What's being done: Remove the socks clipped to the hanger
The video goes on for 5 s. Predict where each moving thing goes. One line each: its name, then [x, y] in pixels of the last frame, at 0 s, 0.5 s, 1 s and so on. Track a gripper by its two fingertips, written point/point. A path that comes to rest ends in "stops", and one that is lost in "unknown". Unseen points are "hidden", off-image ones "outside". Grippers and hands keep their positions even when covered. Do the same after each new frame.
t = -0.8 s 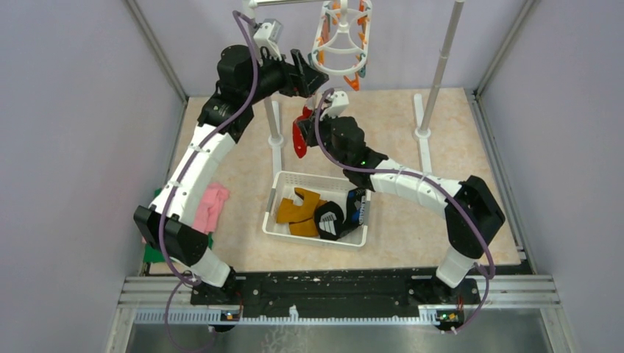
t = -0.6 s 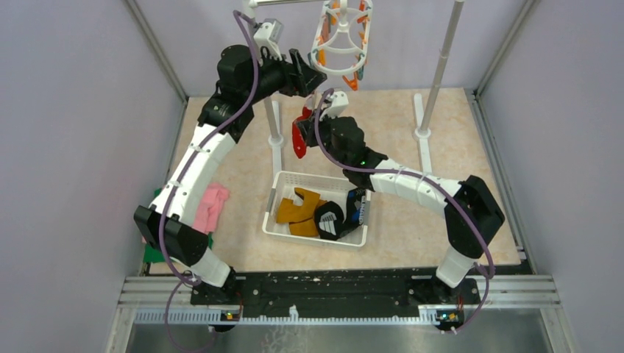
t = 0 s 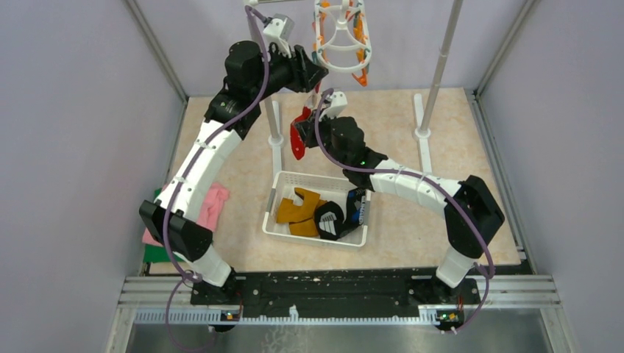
red sock with white pattern: [302, 130] [300, 134] [316, 156] [330, 192] [338, 215] [334, 210] [333, 206] [332, 206] [319, 201] [322, 205] [325, 206]
robot's left gripper: [315, 65]/[326, 69] [321, 68]/[321, 68] [319, 70]/[319, 70] [297, 74]/[323, 86] [264, 95]/[289, 104] [251, 121]/[275, 130] [242, 127]/[266, 135] [230, 152]/[253, 156] [227, 151]/[251, 155] [227, 151]/[250, 155] [231, 153]/[254, 157]
robot's right gripper: [296, 123]/[296, 123] [295, 124]/[296, 124] [309, 147]/[310, 147] [328, 201]/[328, 201] [325, 205]/[326, 205] [322, 211]/[344, 198] [357, 170]/[384, 164] [374, 155]/[399, 159] [307, 197]/[322, 192] [315, 201]/[337, 193] [406, 144]/[437, 149]

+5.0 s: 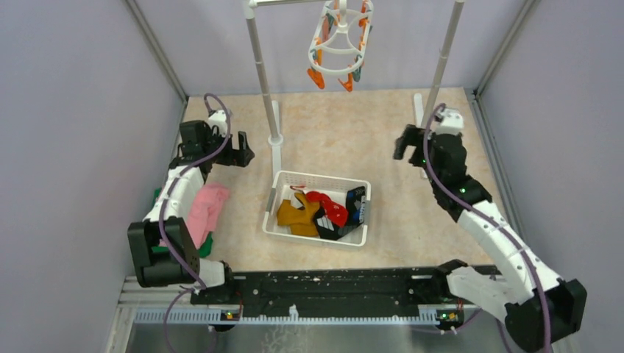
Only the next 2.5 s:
robot's left gripper: [230, 151]/[253, 155] [244, 170]/[264, 173] [242, 177]/[263, 184] [239, 169]/[261, 176] stops
robot's right gripper: [396, 141]/[427, 145] [433, 167]/[461, 178] [435, 168]/[463, 180] [431, 163]/[460, 173] [428, 163]/[457, 170] [425, 164]/[453, 169]

